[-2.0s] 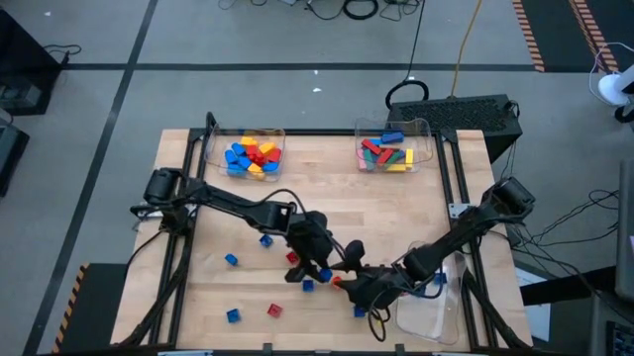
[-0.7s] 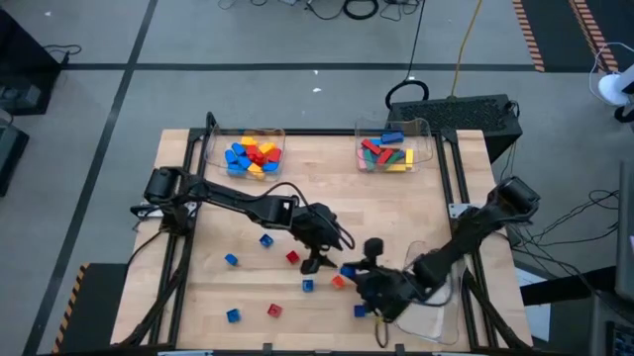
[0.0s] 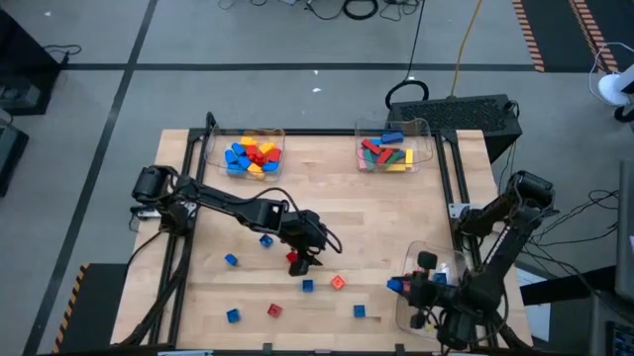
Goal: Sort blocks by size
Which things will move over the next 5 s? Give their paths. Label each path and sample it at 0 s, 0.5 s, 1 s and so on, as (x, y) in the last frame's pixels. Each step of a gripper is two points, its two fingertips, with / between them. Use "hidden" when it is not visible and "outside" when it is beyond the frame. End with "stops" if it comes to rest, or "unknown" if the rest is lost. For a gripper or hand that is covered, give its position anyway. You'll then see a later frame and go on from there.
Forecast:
blue cube: (394, 285) (408, 289) (418, 310) (419, 311) (420, 312) (420, 312) (420, 312) hidden (420, 312) stops
blue cube: (266, 240) (266, 240) hidden hidden hidden (268, 239) (290, 239) (322, 244) (342, 241) stops
robot's left gripper: (326, 250)/(323, 265) (300, 228)/(301, 243) (270, 221)/(274, 234) (262, 226)/(271, 240) (262, 233)/(271, 247) (267, 236)/(271, 242) (287, 235)/(288, 240) (322, 242)/(322, 248) (346, 238)/(346, 243) (350, 236)/(350, 241) (349, 233)/(350, 241)
robot's right gripper: (390, 284)/(391, 279) (407, 290)/(408, 285) (417, 303)/(422, 293) (417, 306)/(421, 295) (416, 308)/(421, 297) (413, 305)/(417, 296) (406, 295)/(408, 289) (366, 274)/(369, 265) (347, 262)/(354, 240) (342, 247)/(348, 231) (343, 244)/(346, 235)

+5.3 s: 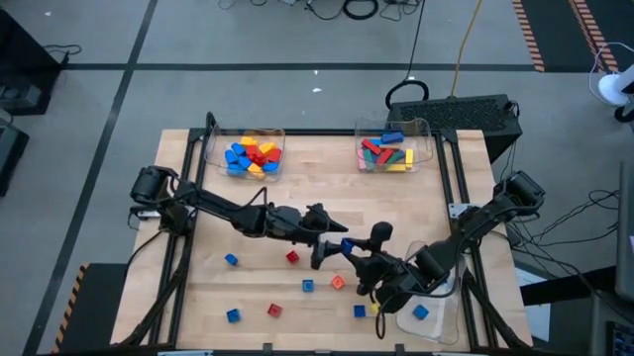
blue cube: (347, 246) (369, 260) (401, 285) hidden hidden hidden hidden hidden hidden (436, 319) (436, 319)
blue cube: (231, 259) (231, 259) (231, 259) hidden hidden hidden hidden hidden hidden (298, 262) (321, 265)
robot's left gripper: (348, 230)/(350, 247) (339, 239)/(336, 259) (288, 226)/(294, 247) (255, 242)/(259, 264) (244, 256)/(249, 277) (232, 253)/(235, 273) (228, 246)/(223, 266) (233, 257)/(231, 266) (253, 265)/(253, 271) (299, 257)/(299, 264) (338, 261)/(338, 268)
robot's right gripper: (345, 252)/(347, 242) (359, 260)/(362, 250) (406, 294)/(408, 284) (431, 309)/(435, 300) (454, 319)/(457, 309) (437, 319)/(443, 304) (437, 319)/(443, 305) (437, 318)/(442, 304) (412, 314)/(416, 299) (377, 304)/(379, 287) (355, 285)/(357, 268)

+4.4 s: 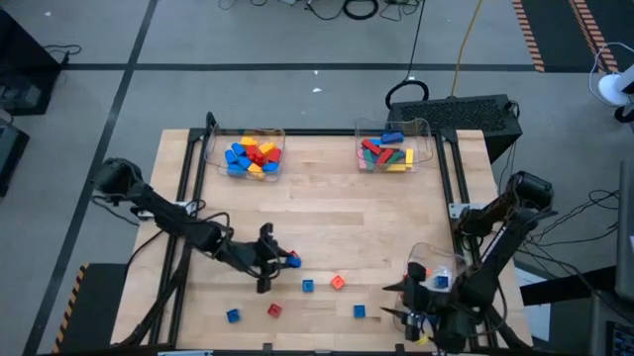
blue cube: (293, 261) (317, 264) (340, 268) (354, 270) (362, 272) (378, 280) (416, 305) hidden hidden hidden hidden
robot's left gripper: (293, 259)/(293, 266) (331, 258)/(331, 265) (348, 263)/(348, 271) (351, 267)/(350, 275) (350, 262)/(350, 277) (329, 256)/(329, 277) (295, 243)/(298, 262) (288, 243)/(292, 261) (288, 243)/(293, 261) (294, 247)/(289, 266) (296, 248)/(287, 264)
robot's right gripper: (382, 307)/(383, 290) (357, 287)/(360, 270) (348, 280)/(351, 263) (346, 276)/(348, 264) (348, 274)/(349, 269) (378, 283)/(378, 277) (417, 311)/(418, 305) (444, 326)/(449, 316) (439, 324)/(443, 315) stops

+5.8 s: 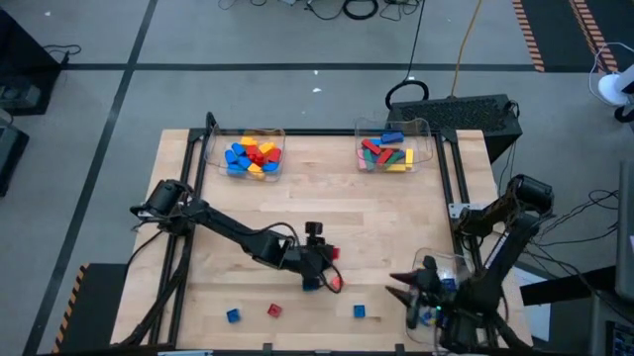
blue cube: (427, 318) (427, 318) (427, 318) (427, 318) (427, 318) hidden hidden (432, 333) stops
red cube: (333, 253) (342, 246) (343, 245) (345, 245) (363, 271) (402, 302) (419, 302) (422, 302) (422, 302) (422, 301) hidden
orange cube: (338, 282) (338, 282) (338, 282) (338, 282) (338, 282) (338, 282) (338, 282) (338, 282) (338, 282) (339, 281) (356, 287)
robot's left gripper: (332, 247)/(332, 257) (345, 239)/(345, 248) (345, 237)/(345, 246) (344, 236)/(345, 245) (341, 252)/(339, 274) (340, 267)/(343, 290) (333, 272)/(337, 294) (332, 271)/(339, 292) (335, 272)/(341, 291) (337, 277)/(340, 286) (356, 283)/(358, 293)
robot's right gripper: (386, 286)/(390, 276) (358, 257)/(365, 247) (340, 249)/(350, 238) (337, 243)/(342, 238) (354, 264)/(356, 260) (402, 319)/(403, 314) (423, 305)/(427, 300) (425, 311)/(435, 301) (422, 310)/(431, 300) (409, 303)/(416, 292) (385, 314)/(384, 295)

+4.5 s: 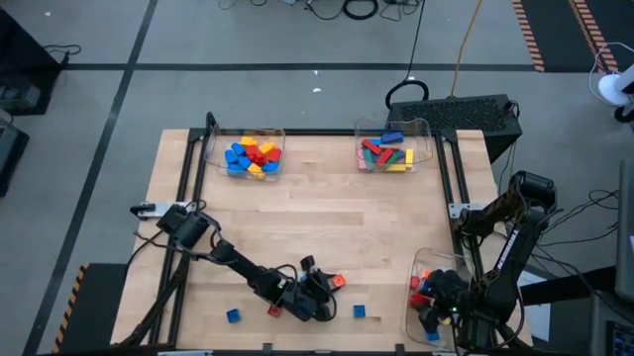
orange cube: (338, 281) (356, 287) (368, 285) (371, 286) (375, 288) (420, 308) (423, 314) (424, 316) (424, 316) hidden (424, 316)
blue cube: (305, 281) (305, 281) hidden hidden hidden hidden hidden hidden (342, 278) (354, 277) (362, 275)
robot's left gripper: (337, 277)/(340, 286) (356, 283)/(357, 293) (368, 282)/(368, 292) (371, 285)/(371, 294) (355, 299)/(351, 314) (312, 278)/(307, 293) (313, 273)/(305, 286) (310, 275)/(307, 281) (326, 272)/(325, 277) (358, 273)/(357, 279) (362, 272)/(361, 278)
robot's right gripper: (411, 304)/(419, 293) (386, 313)/(386, 294) (372, 301)/(370, 285) (369, 293)/(368, 284) (374, 292)/(374, 287) (417, 314)/(416, 308) (430, 326)/(432, 314) (424, 324)/(426, 310) (399, 308)/(400, 293) (372, 296)/(374, 281) (358, 289)/(362, 267)

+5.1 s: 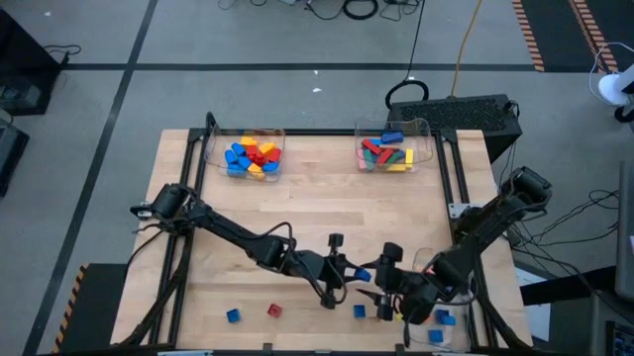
blue cube: (363, 275) (363, 276) (386, 295) (419, 314) hidden (440, 300) (440, 301) (440, 301) hidden (437, 305) hidden
blue cube: (359, 311) (359, 311) (359, 311) (359, 311) (359, 311) (359, 311) (359, 311) (358, 309) (362, 304) (370, 298) (372, 296)
robot's left gripper: (363, 271)/(362, 278) (363, 273)/(362, 279) (357, 278)/(352, 298) (360, 289)/(354, 312) (361, 294)/(356, 316) (363, 294)/(360, 316) (360, 300)/(359, 322) (361, 303)/(361, 314) (367, 301)/(367, 311) (374, 295)/(373, 305) (379, 291)/(378, 300)
robot's right gripper: (357, 289)/(361, 268) (358, 279)/(359, 274) (383, 298)/(383, 292) (427, 320)/(427, 314) (434, 308)/(439, 298) (430, 313)/(438, 293) (425, 303)/(434, 284) (423, 303)/(433, 284) (390, 308)/(392, 286) (377, 301)/(376, 283) (372, 299)/(370, 282)

